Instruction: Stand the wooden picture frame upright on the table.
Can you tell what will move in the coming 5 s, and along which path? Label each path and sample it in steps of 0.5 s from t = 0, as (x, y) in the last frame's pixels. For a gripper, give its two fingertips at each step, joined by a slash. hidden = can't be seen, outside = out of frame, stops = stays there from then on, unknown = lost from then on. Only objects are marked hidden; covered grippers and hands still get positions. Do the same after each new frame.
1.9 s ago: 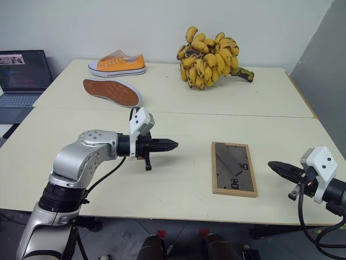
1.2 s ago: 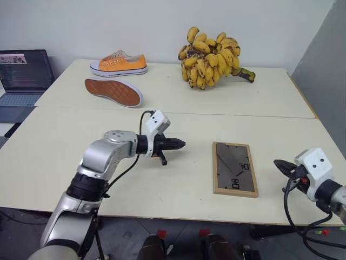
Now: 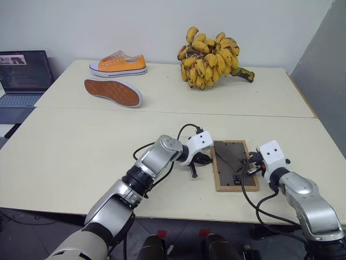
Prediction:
wooden picture frame: (234, 165) (236, 164) (230, 163) (216, 159) (204, 157) (204, 157) (204, 157) (204, 157) (204, 157) (203, 157) (199, 156)
left gripper: (212, 159)/(211, 161) (199, 151)/(198, 153) (194, 149)/(192, 151) (191, 148)/(189, 149) (187, 144)/(185, 145) (174, 143)/(172, 145) (175, 156)/(172, 158) (182, 155)/(178, 157) (184, 164)/(180, 165) (189, 167)/(183, 169) (191, 166)/(184, 169)
right gripper: (249, 155)/(250, 154) (241, 143)/(243, 142) (246, 139)/(248, 138) (233, 148)/(234, 146) (222, 152)/(224, 151) (224, 154)/(226, 152) (236, 158)/(237, 157) (235, 159)/(237, 157) (238, 160)/(239, 159) (228, 161)/(229, 159) (220, 161)/(221, 159)

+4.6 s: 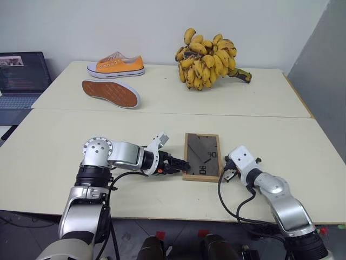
wooden picture frame: (203, 157) (198, 156) (193, 155) (192, 155) (192, 153) (194, 150) (196, 128) (209, 83) (217, 81) (222, 80) (222, 79)
left gripper: (191, 167)/(184, 170) (191, 165)/(184, 168) (190, 164)/(184, 167) (190, 163)/(185, 165) (189, 160)/(186, 163) (189, 156)/(186, 157) (188, 138)/(186, 140) (197, 101)/(195, 104) (204, 101)/(201, 103) (209, 101)/(205, 103) (209, 99)/(206, 102)
right gripper: (225, 161)/(227, 159) (218, 161)/(220, 159) (212, 161)/(213, 160) (210, 161)/(211, 160) (210, 161)/(212, 160) (215, 160)/(216, 158) (234, 141)/(235, 139) (261, 100)/(261, 97) (230, 84)/(245, 75) (215, 73)/(231, 67) (216, 73)/(232, 67)

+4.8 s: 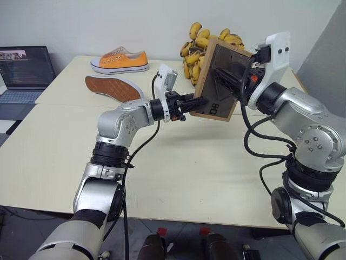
wooden picture frame: (222, 79) (222, 79) (220, 77) (219, 74) (218, 71) (218, 83) (217, 95) (210, 102) (205, 105) stops
left gripper: (209, 100)/(205, 103) (209, 98)/(206, 101) (208, 97)/(205, 100) (208, 94)/(205, 97) (208, 91)/(204, 94) (206, 100)/(203, 102) (204, 109)/(202, 110) (197, 114)/(194, 115) (193, 117)/(190, 118) (194, 118)/(191, 119) (195, 115)/(191, 116)
right gripper: (215, 71)/(230, 66) (219, 75)/(236, 70) (213, 80)/(237, 69) (213, 78)/(238, 68) (216, 74)/(240, 65) (232, 84)/(241, 88) (248, 95)/(242, 110) (248, 99)/(236, 119) (236, 97)/(227, 116) (229, 89)/(223, 109) (227, 86)/(224, 103)

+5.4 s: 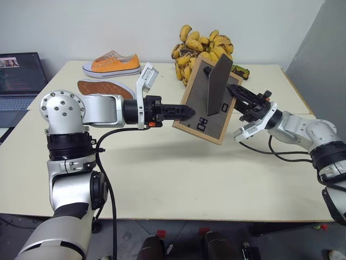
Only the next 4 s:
wooden picture frame: (208, 101) (202, 104) (194, 108) (182, 98) (181, 118) (175, 136) (170, 143) stops
left gripper: (195, 112)/(191, 114) (175, 115)/(168, 113) (150, 118)/(140, 110) (134, 120)/(122, 110) (133, 140)/(122, 128) (130, 159)/(122, 145) (131, 168)/(125, 153) (141, 160)/(135, 144) (150, 143)/(142, 127)
right gripper: (227, 87)/(225, 99) (220, 90)/(219, 103) (212, 95)/(212, 108) (194, 105)/(190, 115) (190, 133)/(184, 140) (185, 150)/(179, 157) (182, 156)/(176, 166) (195, 155)/(188, 167) (218, 150)/(212, 162)

